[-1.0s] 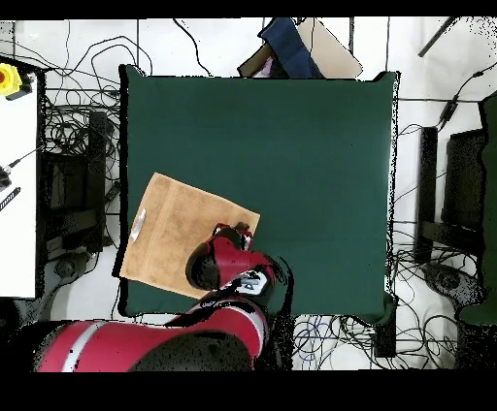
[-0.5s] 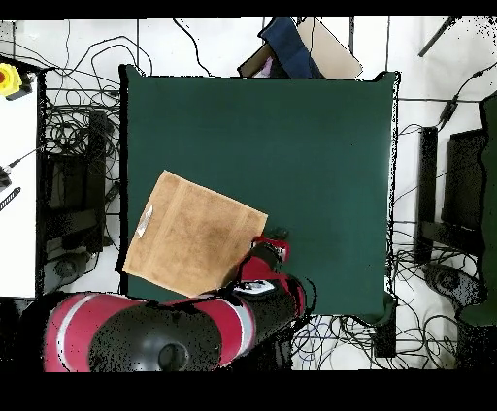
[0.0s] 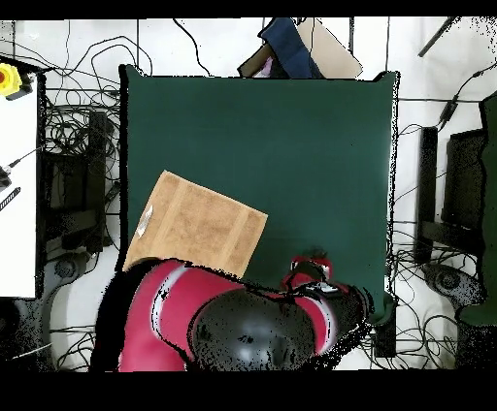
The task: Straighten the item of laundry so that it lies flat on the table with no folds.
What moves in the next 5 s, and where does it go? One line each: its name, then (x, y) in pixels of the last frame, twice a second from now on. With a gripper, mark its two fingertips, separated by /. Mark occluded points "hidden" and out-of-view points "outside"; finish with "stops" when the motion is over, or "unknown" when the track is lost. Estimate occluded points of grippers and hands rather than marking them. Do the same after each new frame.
tan towel: (196, 241) (196, 241) (196, 241) (196, 241) (196, 241) (196, 241) (197, 240) (199, 239) (210, 234) (257, 218) (290, 215)
gripper: (320, 252)/(320, 252) (334, 274)/(334, 274) (314, 243)/(314, 243) (299, 224)/(299, 224) (269, 219)/(269, 219) (214, 228)/(214, 228) (214, 232)/(214, 232) (215, 231)/(215, 231) (223, 227)/(223, 227) (279, 210)/(279, 210) (311, 210)/(311, 210)

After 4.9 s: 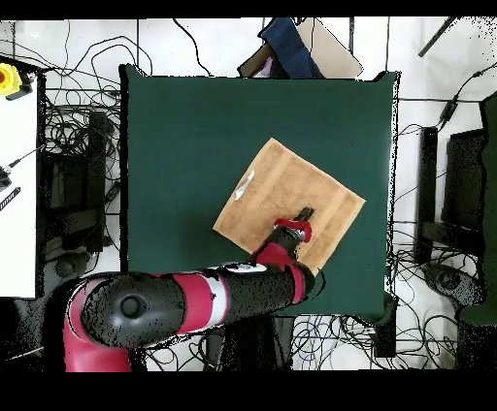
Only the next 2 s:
tan towel: (289, 214) (294, 217) stops
gripper: (308, 210)/(308, 210) (326, 238)/(326, 238) (307, 278)/(307, 278) (281, 238)/(281, 238) (272, 212)/(272, 212)

